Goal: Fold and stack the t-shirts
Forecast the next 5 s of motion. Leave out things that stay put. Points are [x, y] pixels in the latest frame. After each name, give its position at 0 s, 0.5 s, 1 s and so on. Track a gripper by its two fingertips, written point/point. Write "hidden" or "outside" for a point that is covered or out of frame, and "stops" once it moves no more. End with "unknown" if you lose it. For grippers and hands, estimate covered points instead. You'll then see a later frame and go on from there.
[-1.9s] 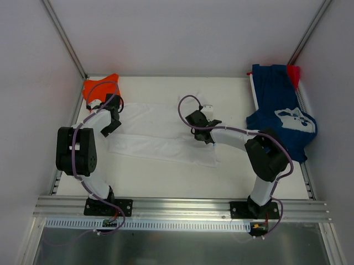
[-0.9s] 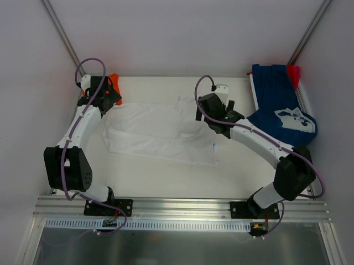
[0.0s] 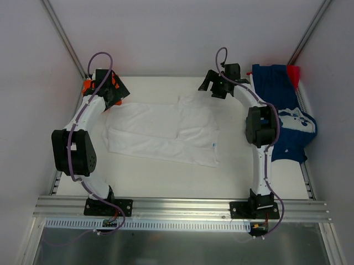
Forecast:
robot's left gripper: [111, 105]/[126, 95] [110, 108]/[125, 98] [109, 108]/[125, 97] [110, 109]/[125, 98] [107, 109]/[123, 99] [104, 111]/[117, 100] [109, 110]/[121, 99] [106, 113]/[119, 102] [104, 107]/[116, 97] [108, 113]/[119, 105] [106, 108]/[117, 100]
robot's right gripper: [199, 90]/[212, 95] [198, 89]/[209, 96] [193, 87]/[203, 95] [192, 94]/[194, 96] [194, 98]/[194, 98] [197, 99]/[197, 99] [200, 99]/[200, 99] stops

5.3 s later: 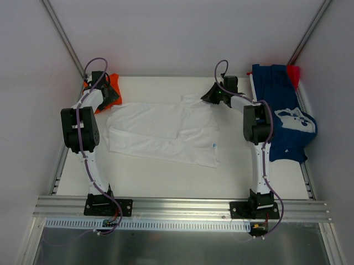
robot's left gripper: [106, 107]/[116, 100] [108, 108]/[117, 100] [112, 112]/[120, 104] [114, 110]/[119, 104] [114, 110]/[120, 103] [115, 109]/[120, 103] [116, 108]/[120, 104] [114, 107]/[117, 104] [113, 107]/[115, 104] [116, 106]/[118, 102] [117, 104]/[118, 103]

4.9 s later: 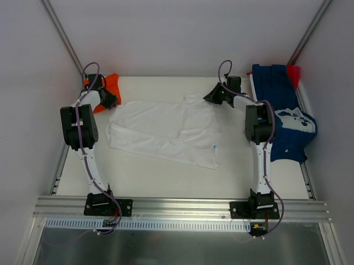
white t-shirt: [169, 131] [169, 131] [169, 131] [169, 133] [168, 135] [167, 137] [164, 141] [165, 144] [166, 147] [169, 154] [172, 159]
folded orange t-shirt: [103, 93] [103, 93] [103, 93] [104, 96] [107, 100] [108, 102] stops
robot's left gripper: [116, 105]/[118, 102] [117, 105]/[118, 105] [118, 105]/[118, 105] [117, 103]/[118, 102] [116, 106]/[117, 106] [114, 113]/[114, 113] [109, 111]/[110, 111] [110, 116]/[114, 111] [106, 118]/[115, 106] stops
robot's right gripper: [205, 99]/[205, 99] [205, 99]/[205, 99] [205, 100]/[205, 100] [202, 97]/[202, 97] [202, 101]/[202, 101] [203, 119]/[203, 119] [202, 133]/[202, 133] [203, 147]/[203, 147] [205, 154]/[205, 154] [207, 160]/[207, 160] [206, 182]/[208, 182]

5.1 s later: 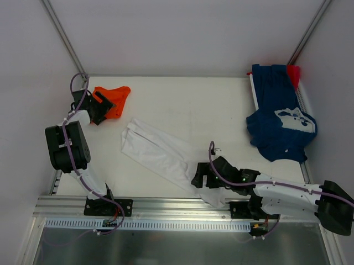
white t-shirt: [173, 160] [175, 162] [175, 162] [175, 162] [175, 162] [176, 161] [174, 152] [170, 140] stops
robot's left gripper: [106, 117]/[115, 105] [119, 107]/[128, 98] [162, 92]/[170, 92] [203, 152]/[208, 154] [223, 181]/[226, 183] [223, 181]/[223, 181] [222, 161]/[223, 161] [207, 123]/[207, 123] [197, 111]/[199, 111] [198, 95]/[210, 98] [166, 90]/[182, 92]
robot's right gripper: [193, 182]/[208, 181] [197, 184]/[215, 181] [207, 174]/[226, 172] [221, 171]/[240, 172] [228, 170]/[246, 173] [231, 171]/[249, 174] [231, 171]/[250, 173] [232, 171]/[251, 173] [229, 169]/[247, 171] [212, 155]/[232, 156] [199, 135]/[215, 137]

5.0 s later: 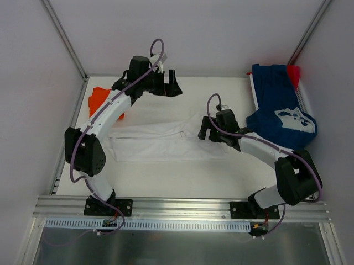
white t-shirt: [170, 140] [170, 140] [170, 140] [171, 142] [174, 144] [178, 147] [179, 147] [179, 147] [178, 146] [178, 144] [172, 141]
robot's left gripper: [166, 90]/[182, 92] [155, 120]/[170, 121] [153, 124]/[168, 125] [155, 127]/[170, 128] [156, 127]/[171, 128] [156, 127]/[171, 128] [166, 116]/[180, 119] [215, 142]/[220, 144] [219, 156]/[220, 156] [223, 143]/[223, 143] [213, 138]/[213, 138]
robot's right gripper: [199, 135]/[215, 137] [197, 125]/[209, 126] [203, 125]/[203, 125] [212, 120]/[212, 120] [215, 144]/[215, 144] [208, 156]/[224, 158] [213, 147]/[232, 148] [232, 152]/[252, 155] [240, 158]/[259, 162] [245, 163]/[263, 168] [246, 164]/[264, 169]

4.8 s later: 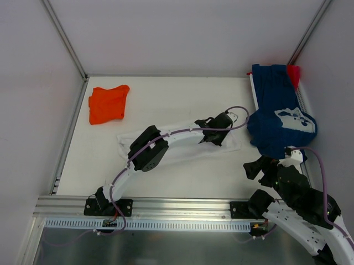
white t-shirt: [178, 144] [165, 138] [153, 132] [146, 124] [145, 124] [145, 124] [145, 124] [149, 127] [156, 133] [162, 139] [162, 139]
robot's left gripper: [218, 142]/[219, 142] [202, 127]/[202, 127] [186, 107]/[186, 107] [168, 93]/[180, 93] [153, 37]/[173, 41] [111, 88]/[134, 91] [110, 109]/[132, 111] [111, 111]/[132, 113] [114, 112]/[135, 114] [119, 114]/[139, 116] [127, 114]/[146, 118]
robot's right gripper: [246, 164]/[264, 169] [245, 164]/[263, 169] [244, 163]/[263, 168] [235, 163]/[254, 167] [210, 159]/[228, 161] [154, 137]/[154, 137] [124, 150]/[124, 150] [138, 160]/[138, 160] [157, 170]/[157, 170] [174, 174]/[174, 174] [150, 165]/[167, 159]

